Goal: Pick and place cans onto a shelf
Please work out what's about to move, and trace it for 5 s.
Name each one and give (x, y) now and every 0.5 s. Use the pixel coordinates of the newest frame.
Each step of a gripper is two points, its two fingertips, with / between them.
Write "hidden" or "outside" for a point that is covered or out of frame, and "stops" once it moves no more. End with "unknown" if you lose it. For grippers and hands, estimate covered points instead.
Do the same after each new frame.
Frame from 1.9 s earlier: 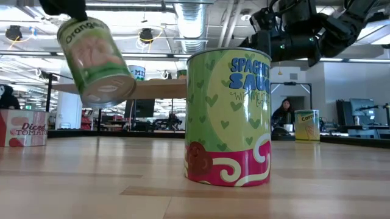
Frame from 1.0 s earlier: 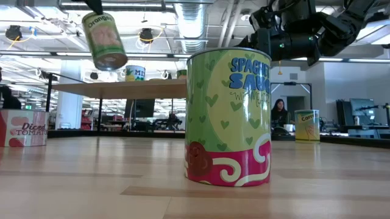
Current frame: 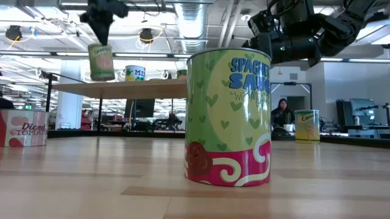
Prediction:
green oranges can: (101, 62) (108, 72) (111, 74) stops
diced tomatoes can: (23, 128) (23, 128) (23, 128) (23, 128) (23, 128) (23, 128) (23, 128) (23, 128) (23, 128) (24, 128) (36, 122)
robot's left gripper: (105, 46)/(105, 46) (112, 60)/(112, 60) (116, 65)/(116, 65) (116, 65)/(117, 65) (115, 47)/(116, 47) (135, 27)/(135, 27) (109, 55)/(109, 55) (58, 64)/(58, 64) (33, 92)/(34, 92) (24, 112)/(25, 114) (33, 121)/(33, 124)
robot's right gripper: (216, 61)/(216, 61) (216, 61)/(216, 61) (216, 61)/(216, 61) (216, 61)/(216, 61) (215, 60)/(215, 60) (216, 62)/(216, 62) (216, 63)/(216, 63) (217, 67)/(217, 67) stops

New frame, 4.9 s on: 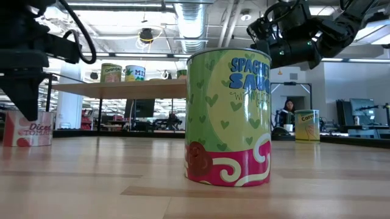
diced tomatoes can: (28, 128) (67, 96) (106, 64) (152, 56) (174, 65) (177, 71) stops
robot's left gripper: (31, 121)/(31, 124) (37, 122)/(37, 122) (80, 71)/(80, 71) (161, 32)/(161, 32) (174, 62)/(174, 62) (178, 65)/(178, 65) (178, 65)/(178, 64) (176, 35)/(176, 34) (162, 38)/(162, 38) (149, 47)/(149, 47) (143, 53)/(143, 53)
robot's right gripper: (217, 68)/(217, 69) (217, 68)/(217, 68) (217, 68)/(217, 68) (217, 68)/(217, 68) (217, 68)/(217, 69) (217, 68)/(217, 69) (217, 69)/(217, 69) (217, 69)/(217, 69) (219, 76)/(219, 76) (222, 84)/(222, 84) (288, 93)/(290, 93)

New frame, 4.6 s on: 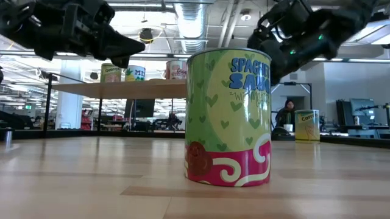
yellow and teal carrots can: (307, 126) (307, 126) (307, 126) (308, 126) (296, 117) hidden (149, 111) (148, 114) stops
robot's left gripper: (144, 46)/(144, 46) (143, 53)/(143, 53) (142, 59)/(141, 59) (141, 59)/(141, 59) (141, 59)/(141, 59) (141, 60)/(141, 60) (141, 61)/(141, 61) (141, 62)/(141, 62) (138, 66)/(138, 66) (135, 60)/(135, 59) (129, 55)/(129, 55)
robot's right gripper: (230, 91)/(230, 91) (298, 95)/(301, 94) (302, 108)/(308, 105) (306, 119)/(308, 117) (299, 103)/(299, 103) (255, 66)/(255, 66) (167, 71)/(167, 71) (145, 82)/(146, 83) (163, 24)/(163, 30) (188, 40)/(188, 40) (223, 64)/(223, 64)

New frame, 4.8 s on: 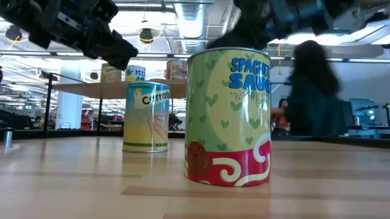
yellow and teal carrots can: (146, 117) (146, 117) (146, 117) (143, 105) (124, 57) (101, 48) (94, 63) (94, 67) (95, 70) stops
robot's left gripper: (136, 52)/(136, 52) (126, 62)/(120, 60) (140, 92)/(129, 95) (137, 80)/(137, 80) (123, 22)/(123, 22) (102, 30)/(102, 30) (103, 49)/(103, 49) (102, 52)/(102, 52) (102, 58)/(102, 58) (99, 58)/(100, 58) (100, 51)/(102, 52)
robot's right gripper: (207, 50)/(207, 50) (228, 71)/(228, 71) stops

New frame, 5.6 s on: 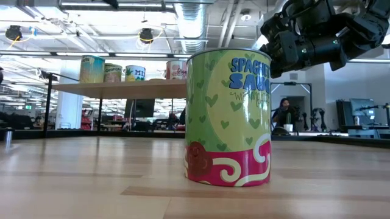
green and pink spaghetti sauce can: (228, 117) (228, 117) (228, 117) (228, 117) (228, 117) (228, 117) (218, 107) (185, 67) (131, 24) (111, 41) (113, 53)
robot's left gripper: (118, 10)/(118, 8) outside outside outside (194, 34)/(181, 33) (200, 55)/(186, 56) (211, 81)/(197, 84) (183, 2)/(183, 2) (127, 2)/(127, 2) (123, 41)/(123, 41) (124, 54)/(124, 54)
robot's right gripper: (229, 70)/(229, 70) (228, 64)/(228, 64) (228, 63)/(227, 64) (228, 57)/(228, 57) (228, 62)/(228, 62) stops

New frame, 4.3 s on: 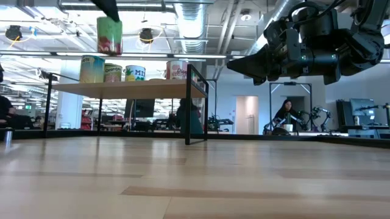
green and pink spaghetti sauce can: (110, 37) (112, 48) (115, 60) (117, 70) stops
robot's left gripper: (118, 22)/(118, 22) (124, 53)/(124, 53) (123, 55)/(123, 55) (126, 63)/(126, 63) (125, 63)/(127, 63) (125, 63)/(126, 63) (132, 49)/(133, 49) (166, 0)/(166, 0) (144, 0)/(144, 0) (143, 7)/(143, 7) (146, 17)/(146, 17)
robot's right gripper: (228, 64)/(228, 65) (228, 64)/(228, 65) (228, 64)/(228, 65) (228, 65)/(228, 65) (228, 65)/(228, 65) (228, 65)/(228, 65) (228, 65)/(228, 65) (225, 62)/(225, 62) (220, 89)/(220, 89) outside outside

